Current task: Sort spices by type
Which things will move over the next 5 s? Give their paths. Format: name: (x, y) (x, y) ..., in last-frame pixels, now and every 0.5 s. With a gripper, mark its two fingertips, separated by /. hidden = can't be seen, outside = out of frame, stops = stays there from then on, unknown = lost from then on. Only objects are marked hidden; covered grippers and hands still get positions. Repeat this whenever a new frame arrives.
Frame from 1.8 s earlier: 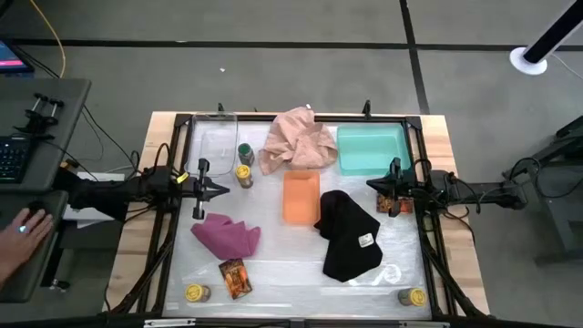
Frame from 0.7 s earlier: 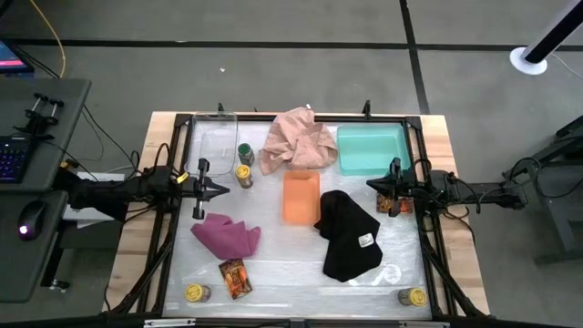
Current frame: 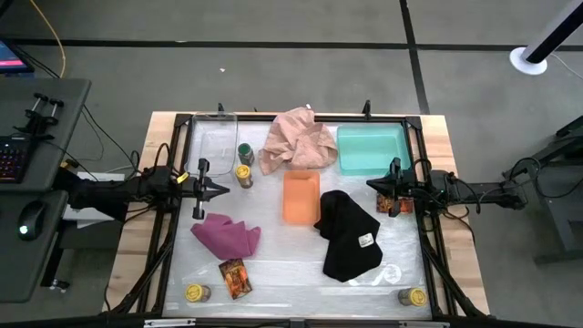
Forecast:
robot's right gripper: (366, 182)/(366, 182) (366, 182)/(366, 182) (366, 182)/(366, 182) (366, 182)/(366, 182) (367, 182)/(367, 182) (419, 125)/(419, 125) (404, 135)/(404, 135) (387, 164)/(400, 163) (386, 175)/(403, 176) stops

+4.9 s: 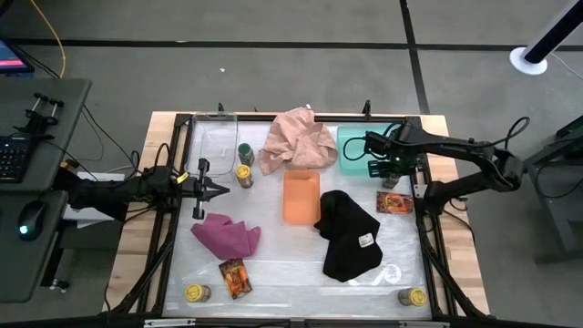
spice jar with green lid: (393, 178) (390, 177) (316, 183) (302, 188) stops
robot's left gripper: (230, 191)/(230, 191) (230, 191)/(230, 191) (230, 191)/(230, 191) (230, 191)/(230, 191) (230, 191)/(230, 191) (230, 190)/(230, 190) (230, 190)/(230, 190) (226, 186)/(226, 186) (215, 151)/(215, 151) (248, 148)/(248, 148) (241, 144)/(241, 144)
robot's right gripper: (388, 177)/(401, 175) (385, 175)/(397, 171) (308, 183)/(315, 176) (304, 189)/(305, 177) (304, 188)/(301, 177) (303, 186)/(301, 170) (297, 164)/(299, 148) (326, 135)/(328, 129) (357, 128)/(357, 128) (361, 141)/(361, 141) (361, 146)/(361, 146)

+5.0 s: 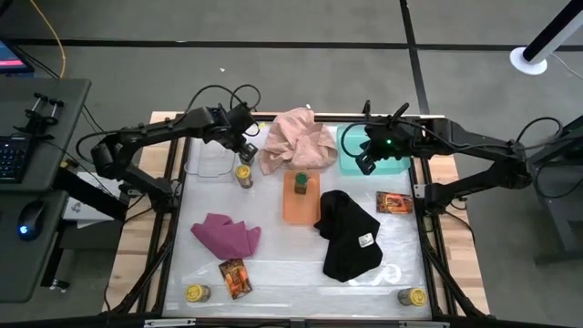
spice jar with green lid: (246, 154) (249, 157) (258, 172) (265, 191) (267, 194) (267, 194) (269, 194) (277, 196) (285, 198) (293, 198) (300, 198)
robot's left gripper: (241, 144)/(241, 144) (246, 151)/(246, 151) (259, 168)/(259, 168) (268, 183)/(268, 183) (271, 176)/(267, 186) (273, 185)/(262, 200) (272, 186)/(261, 200) (268, 194)/(262, 201) (279, 186)/(278, 196) (294, 195)/(295, 204) (297, 191)/(297, 202)

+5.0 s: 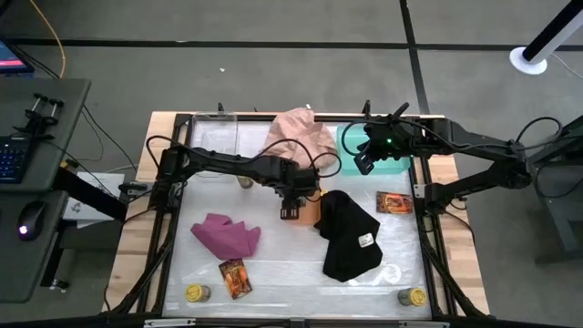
robot's left gripper: (297, 191)/(297, 202) (299, 187)/(298, 203) (289, 175)/(291, 186) (295, 214)/(295, 215) (290, 202)/(290, 202) (292, 195)/(292, 195) (280, 186)/(280, 186) (245, 182)/(245, 182) (226, 190)/(227, 197) (238, 164)/(238, 181) (247, 159)/(244, 177)

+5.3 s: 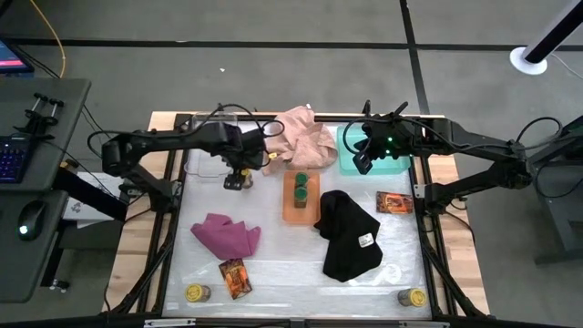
spice jar with yellow lid: (244, 176) (246, 158) (249, 140) (242, 132) (229, 131) (216, 129) stops
robot's left gripper: (247, 162)/(243, 178) (246, 167)/(242, 182) (246, 160)/(246, 171) (211, 111)/(219, 118) (212, 124)/(221, 127) (208, 126)/(222, 128) (210, 114)/(226, 114) (232, 117)/(244, 124) (203, 238)/(199, 260) (196, 283)/(187, 305) (199, 284)/(190, 306)

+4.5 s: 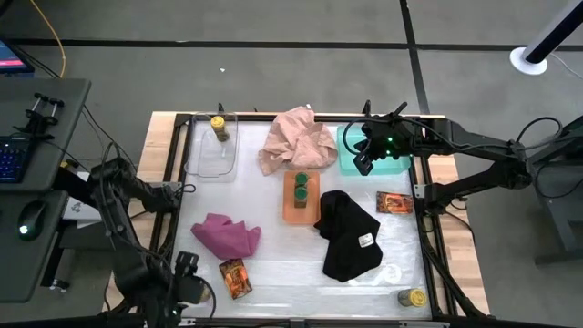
spice jar with yellow lid: (198, 293) (198, 293) (198, 293) (198, 293) (219, 237) (239, 181) (224, 148) (204, 139) (205, 134) (207, 131) (209, 130)
robot's left gripper: (196, 283)/(187, 305) (199, 284)/(190, 306) (201, 284)/(192, 305) (203, 284)/(195, 305) (205, 284)/(200, 297) (235, 202)/(233, 216) (209, 127)/(218, 134) (197, 131)/(208, 133) (198, 129)/(209, 129) (200, 129)/(212, 129) (199, 127)/(216, 129)

